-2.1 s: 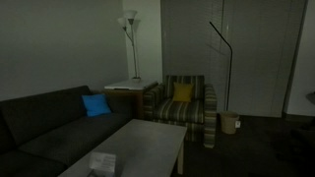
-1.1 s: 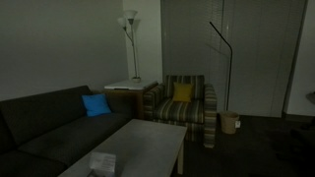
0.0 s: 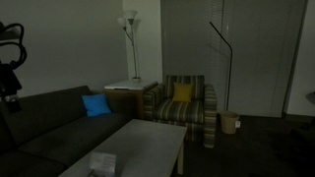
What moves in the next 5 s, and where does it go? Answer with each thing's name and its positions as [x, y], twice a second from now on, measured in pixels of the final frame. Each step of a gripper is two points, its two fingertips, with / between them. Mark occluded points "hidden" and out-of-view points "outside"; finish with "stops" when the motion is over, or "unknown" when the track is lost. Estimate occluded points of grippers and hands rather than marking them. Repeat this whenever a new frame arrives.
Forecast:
black robot gripper: [12, 113]/[19, 110] [14, 127]/[21, 124] [12, 133]/[19, 130] [11, 137]/[17, 133] outside outside outside outside outside outside outside

